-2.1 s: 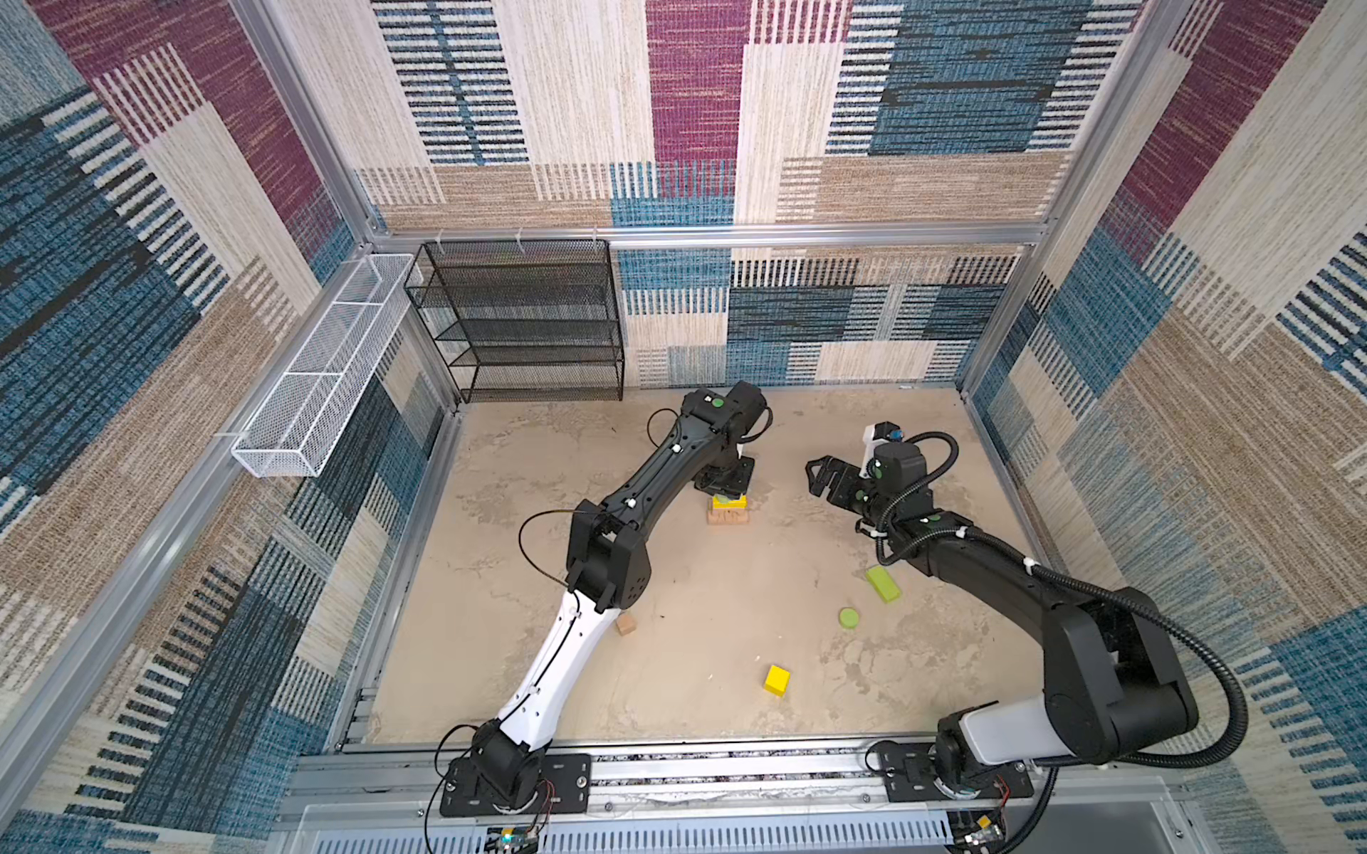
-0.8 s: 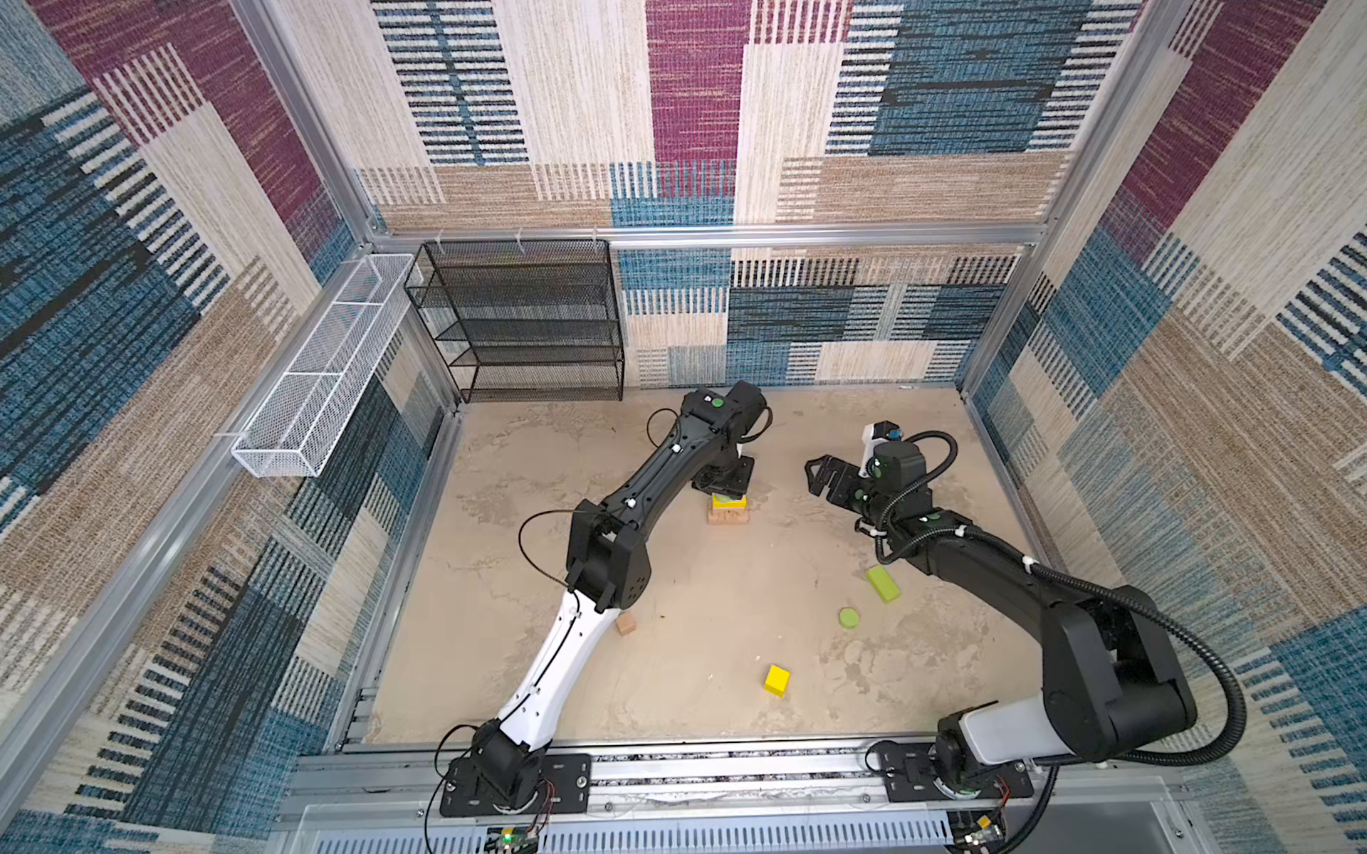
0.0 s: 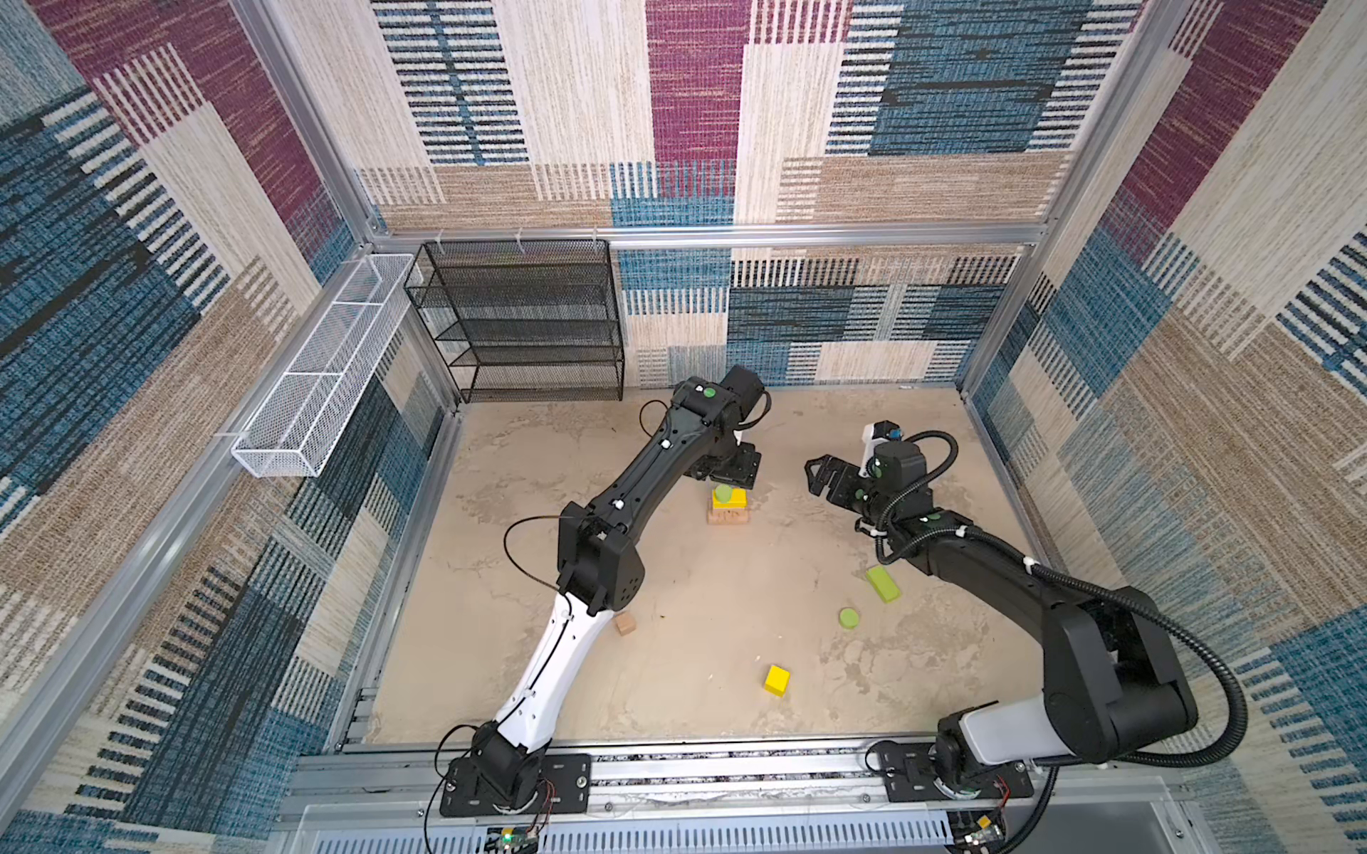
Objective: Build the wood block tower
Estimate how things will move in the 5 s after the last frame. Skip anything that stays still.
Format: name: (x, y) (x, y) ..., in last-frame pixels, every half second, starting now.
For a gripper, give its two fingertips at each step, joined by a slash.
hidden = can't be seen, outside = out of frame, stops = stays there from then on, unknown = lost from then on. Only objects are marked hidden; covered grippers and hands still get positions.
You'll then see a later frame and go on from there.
robot's left gripper: (708, 477)/(748, 485) (702, 452)/(745, 459) (669, 461)/(713, 467) (642, 490)/(679, 488) stops
robot's right gripper: (808, 465)/(849, 481) (810, 465)/(853, 481) (808, 470)/(852, 485) (806, 477)/(851, 492) (801, 518)/(840, 524) (821, 583)/(858, 589) (829, 610)/(863, 615) (832, 617)/(857, 620) (836, 617)/(854, 620) (809, 563)/(826, 564) (770, 510)/(786, 509)

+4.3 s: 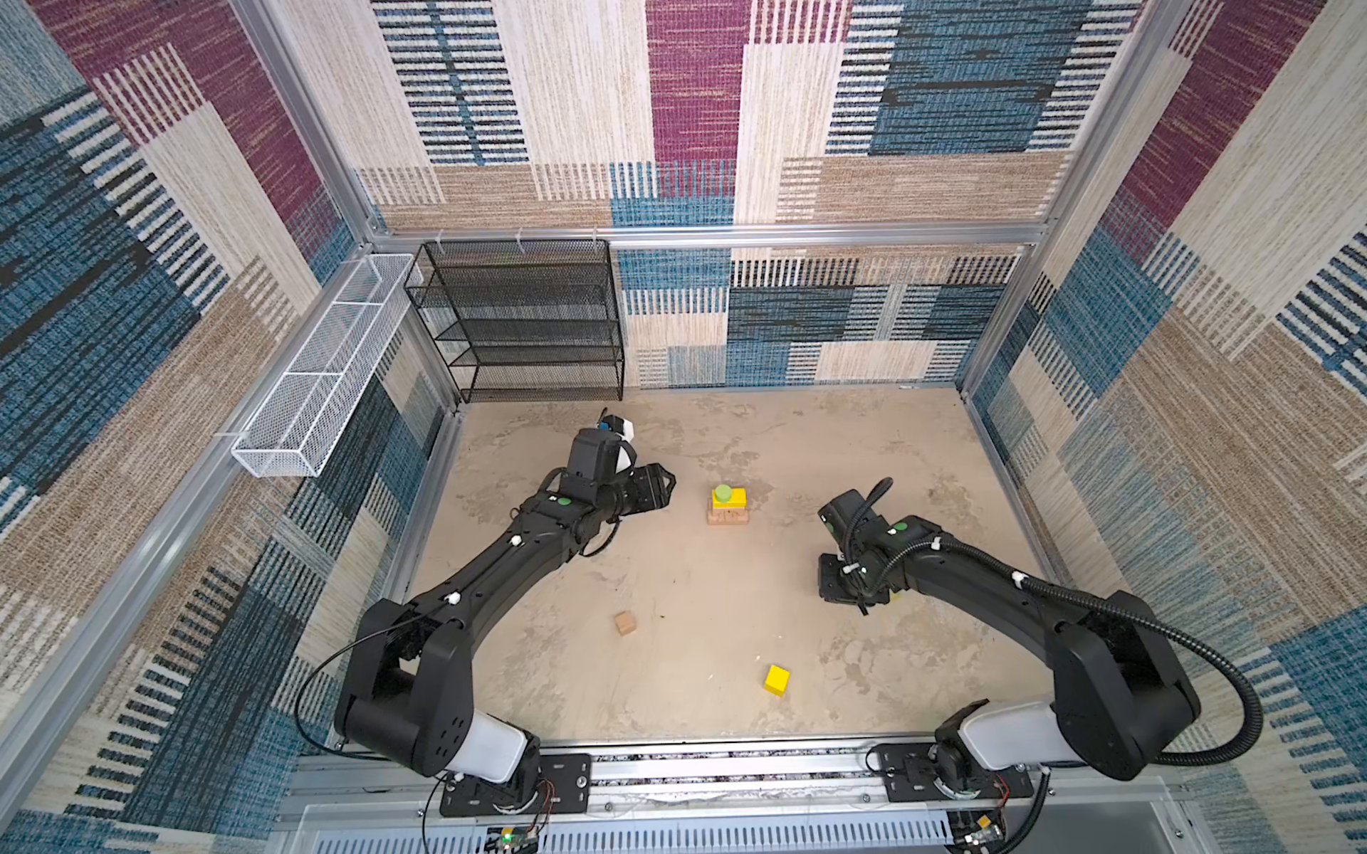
robot's left gripper: (645, 486)/(674, 480) (642, 485)/(671, 478) (645, 489)/(673, 482) (642, 488)/(669, 481) (640, 488)/(667, 480) (640, 488)/(667, 480) (640, 489)/(667, 481) (639, 489)/(666, 481) (644, 489)/(668, 482) (679, 488)/(699, 481) (691, 491)/(710, 485)
robot's right gripper: (824, 592)/(842, 594) (783, 524)/(799, 524) (755, 501)/(770, 499) (740, 491)/(755, 489) stops

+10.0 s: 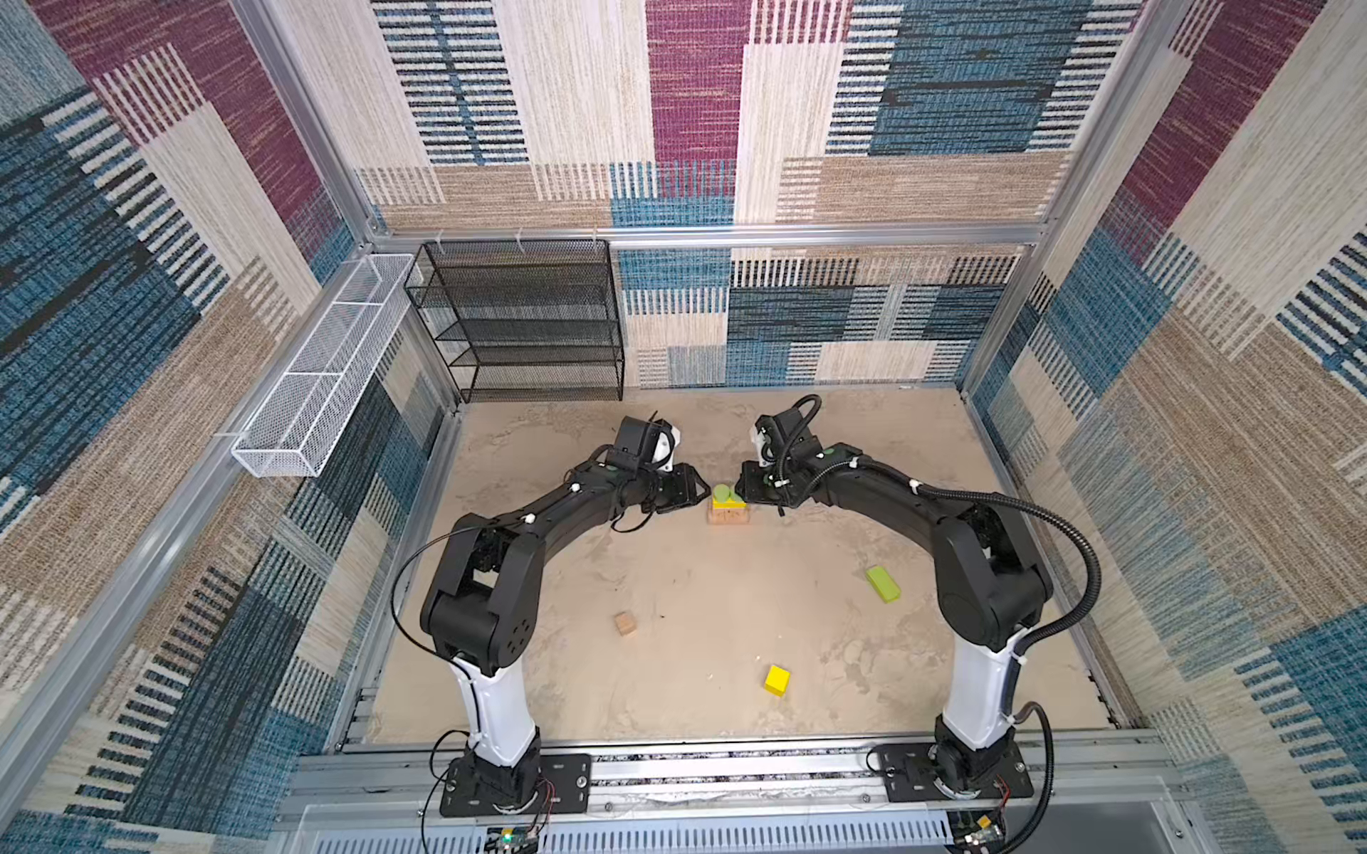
robot's right gripper: (735, 490)/(748, 491) (745, 479)/(765, 482) (794, 523)/(837, 532) (829, 556)/(882, 574) (853, 565)/(905, 591) (845, 572)/(895, 598) (828, 565)/(872, 587) (802, 551)/(838, 570) (775, 541)/(813, 554) (805, 545)/(857, 558) (810, 539)/(863, 540)

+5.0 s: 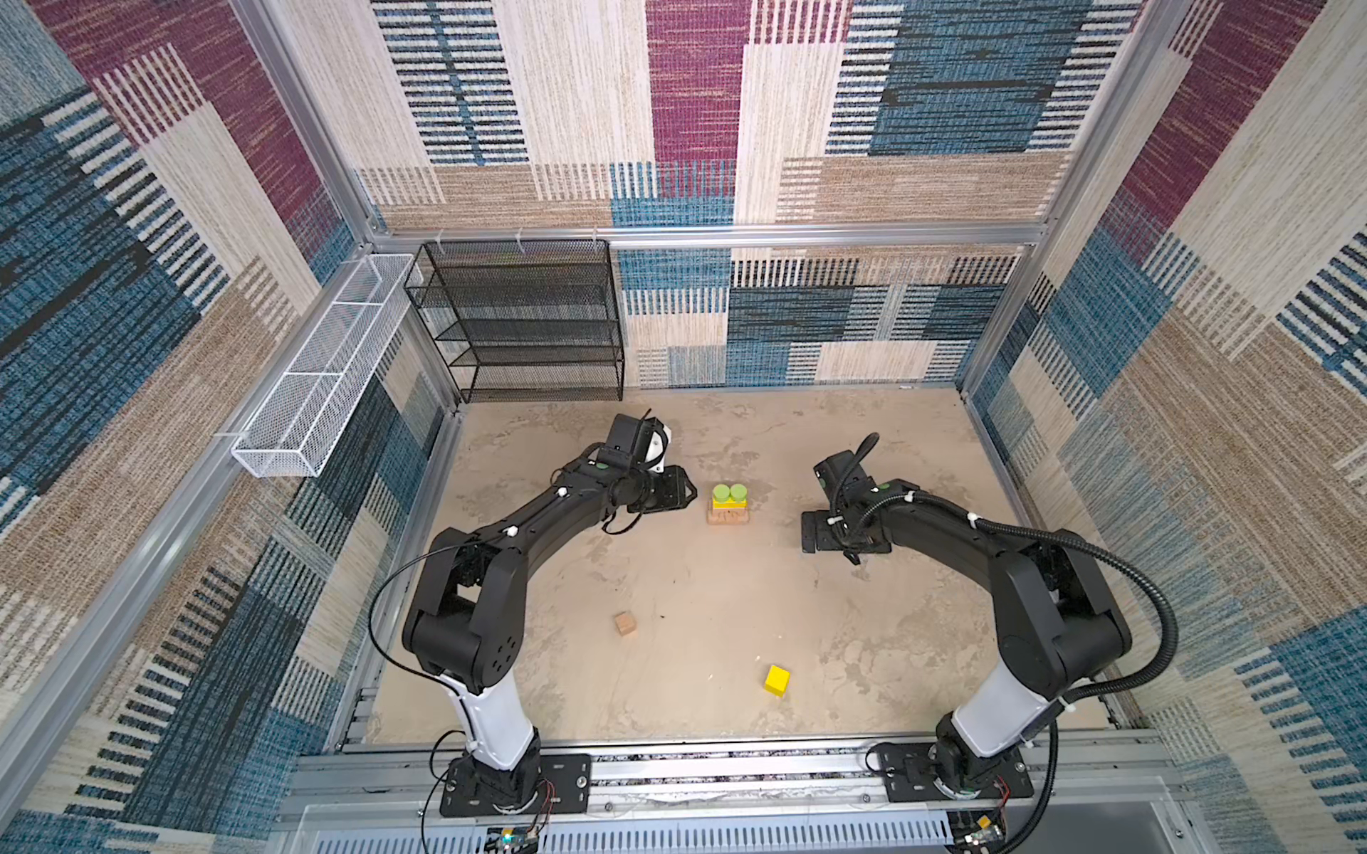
robot's left gripper: (678, 497)/(697, 494) (676, 495)/(695, 492) (676, 495)/(695, 492) (676, 495)/(695, 492) (676, 496)/(695, 492) (675, 495)/(694, 492) (672, 495)/(691, 491) (659, 496)/(678, 492) (649, 497)/(668, 493) stops
robot's right gripper: (810, 539)/(863, 540) (810, 541)/(862, 539) (814, 540)/(852, 539) (816, 539)/(848, 538) (813, 540)/(849, 539) (813, 529)/(845, 529) (780, 494)/(812, 494) (737, 483)/(770, 483) (723, 481)/(755, 482) stops

